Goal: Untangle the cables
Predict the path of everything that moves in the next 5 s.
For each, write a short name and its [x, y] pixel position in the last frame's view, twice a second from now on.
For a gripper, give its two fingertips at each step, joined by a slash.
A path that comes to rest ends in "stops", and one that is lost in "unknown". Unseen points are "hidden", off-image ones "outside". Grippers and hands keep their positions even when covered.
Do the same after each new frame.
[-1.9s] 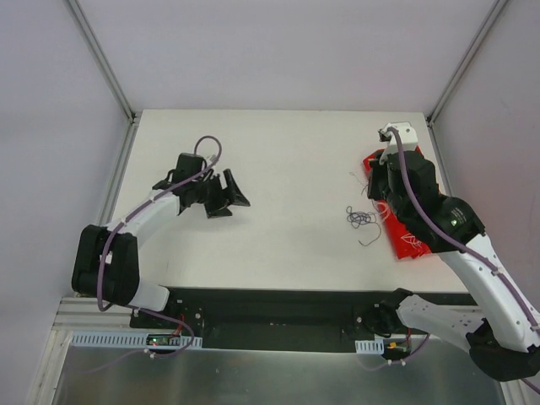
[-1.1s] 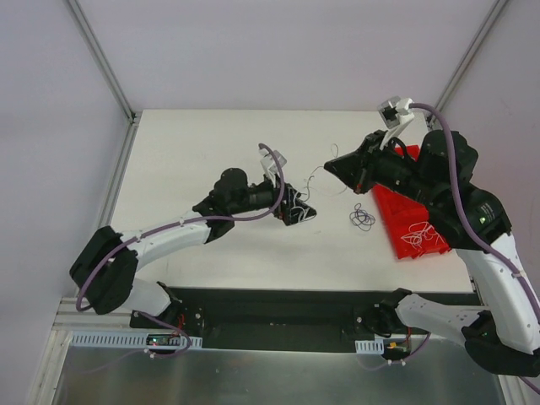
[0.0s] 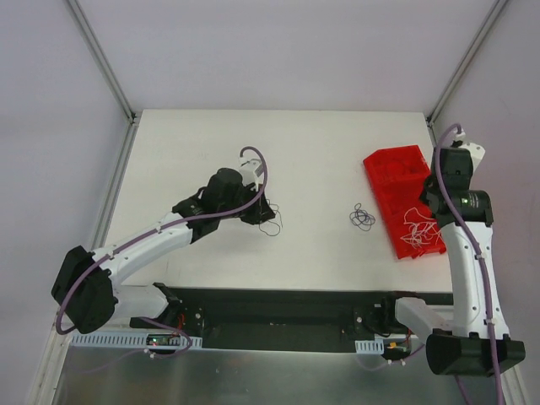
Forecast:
white cable: [419, 224] [419, 234] stops
short dark cable: [271, 219] [266, 220] [266, 211] [267, 216] [269, 220] [269, 222] [279, 209] [335, 177] hidden hidden hidden
robot's left gripper: [276, 214]/[276, 214] [274, 216]/[274, 216] [276, 206]/[276, 206] [279, 206]/[279, 206] [284, 209]/[284, 209] [284, 213]/[284, 213] [275, 212]/[286, 203] [243, 190]/[259, 183] [239, 190]/[257, 189] [239, 191]/[257, 190] [254, 202]/[270, 204]
robot's right gripper: [438, 195]/[438, 195] [439, 221]/[439, 221] [428, 233]/[430, 234] [425, 208]/[448, 222] [286, 230]/[302, 218] [266, 233]/[282, 219] [275, 221]/[275, 221] [355, 165]/[355, 165] [396, 151]/[396, 151] [375, 169]/[392, 174] [356, 210]/[363, 211]

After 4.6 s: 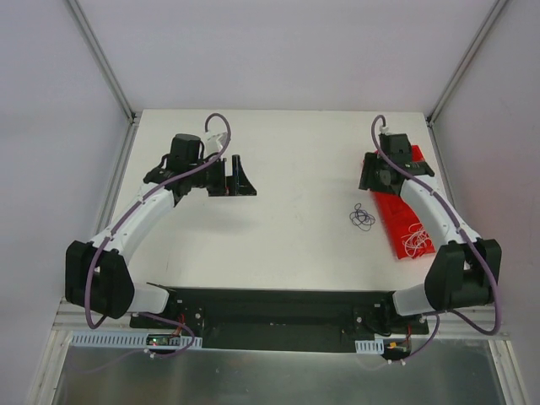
long dark cable: [362, 218] [360, 218] [359, 218] [324, 205] [294, 196] [284, 194] [287, 186] [294, 180] [325, 181] [335, 137] [303, 189]
robot's left gripper: [240, 192]/[257, 191] [262, 209]/[277, 212] [271, 219]/[282, 224] [274, 196]/[286, 210] [277, 183]/[293, 193] [280, 207]/[287, 208] [267, 224]/[273, 226] [241, 220]/[262, 228] [256, 217]/[272, 230] [263, 194]/[278, 211] [306, 187]/[311, 208]
robot's right gripper: [363, 186]/[379, 189] [355, 211]/[364, 212] [360, 212]/[360, 212] [324, 187]/[324, 187] [295, 185]/[295, 185] [293, 170]/[293, 170] [316, 137]/[316, 137] [332, 125]/[332, 125] [332, 137]/[332, 137] [348, 109]/[348, 109] [320, 120]/[320, 120]

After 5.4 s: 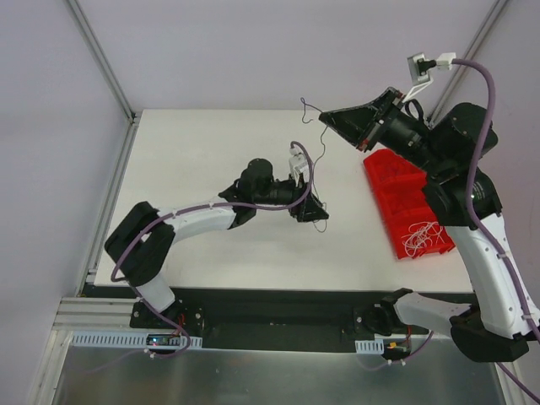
long dark cable: [317, 169] [336, 152] [337, 150] [333, 153] [329, 151] [328, 148] [327, 147] [327, 152] [331, 154] [338, 154] [351, 151]
robot's left gripper: [324, 206]/[329, 215] [298, 246]/[302, 249] [289, 217]/[296, 230] [290, 206]/[297, 214] [298, 199]/[303, 203] [313, 194]/[317, 197] [313, 193]/[318, 195] [313, 189]/[315, 192] [313, 188]/[313, 188] [283, 222]/[283, 222] [285, 203]/[297, 206]
robot's right gripper: [324, 113]/[324, 113] [348, 83]/[348, 83] [341, 99]/[341, 99] [345, 95]/[345, 95] [346, 94]/[346, 94] [351, 90]/[351, 90] [352, 91]/[352, 91] [352, 92]/[352, 92] [352, 96]/[352, 96] [380, 80]/[380, 80] [404, 65]/[404, 65]

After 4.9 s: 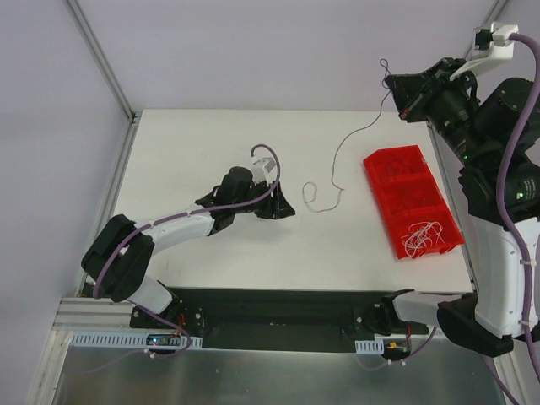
long dark cable: [343, 153] [374, 146] [405, 139] [405, 149] [404, 158] [402, 163] [400, 165] [398, 166] [396, 167] [394, 169] hidden
robot's left gripper: [287, 210]/[295, 212] [271, 189]/[284, 191] [270, 183]/[282, 189] [269, 185]/[280, 190] [268, 184]/[280, 190] [267, 183]/[278, 189] [266, 185]/[278, 190] [266, 184]/[277, 189] [265, 186]/[276, 191] [264, 185]/[275, 190] [253, 189]/[265, 195]
robot's right gripper: [392, 74]/[392, 74] [446, 45]/[446, 45] [450, 68]/[450, 68] [468, 55]/[468, 55] [442, 99]/[442, 99] [420, 111]/[420, 111] [436, 90]/[436, 90] [419, 126]/[419, 126] [405, 154]/[405, 154] [403, 164]/[403, 164] [404, 152]/[422, 162]

